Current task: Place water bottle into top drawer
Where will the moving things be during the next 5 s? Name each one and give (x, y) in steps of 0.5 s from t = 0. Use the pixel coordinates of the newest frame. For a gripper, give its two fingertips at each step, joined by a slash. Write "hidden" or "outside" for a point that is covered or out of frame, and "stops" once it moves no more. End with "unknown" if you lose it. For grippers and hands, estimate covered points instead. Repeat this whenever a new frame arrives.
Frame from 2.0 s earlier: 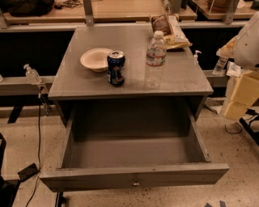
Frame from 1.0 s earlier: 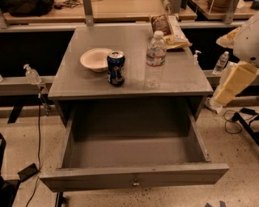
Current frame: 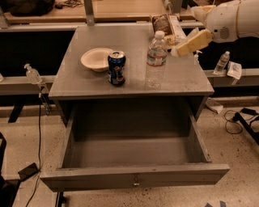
clear plastic water bottle: (155, 61) (155, 61) (155, 61) (155, 61) (155, 61) (153, 59) (151, 57) (147, 50) (140, 42) (139, 42) (141, 43)
robot gripper: (173, 53)/(193, 11) (167, 54)/(184, 18) (161, 55)/(176, 26) (155, 57)/(168, 32) (151, 59)/(163, 35) (144, 55)/(155, 38) (142, 51)/(147, 42) (139, 45)/(143, 36) (132, 38)/(136, 28) (131, 38)/(135, 29) (134, 40)/(138, 28)

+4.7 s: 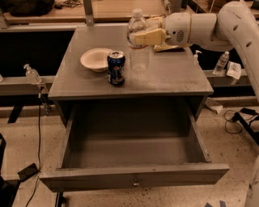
clear plastic water bottle: (138, 42) (142, 43) (150, 60) (148, 67) (140, 88) (131, 107) (127, 108) (124, 120) (122, 133) (121, 139) (121, 141)
robot gripper: (131, 38)/(135, 29) (135, 41)/(139, 27) (143, 59)/(147, 44) (142, 65)/(147, 52) (135, 87)/(139, 73) (126, 107)/(130, 92) (122, 108)/(126, 93) (118, 122)/(121, 106) (116, 137)/(118, 119) (116, 143)/(118, 126) (115, 144)/(118, 127)

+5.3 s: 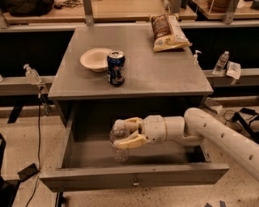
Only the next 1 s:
clear plastic water bottle: (120, 140) (120, 147) (119, 154)
robot gripper: (115, 144)/(117, 127) (119, 152)/(118, 118) (123, 160)/(120, 110)

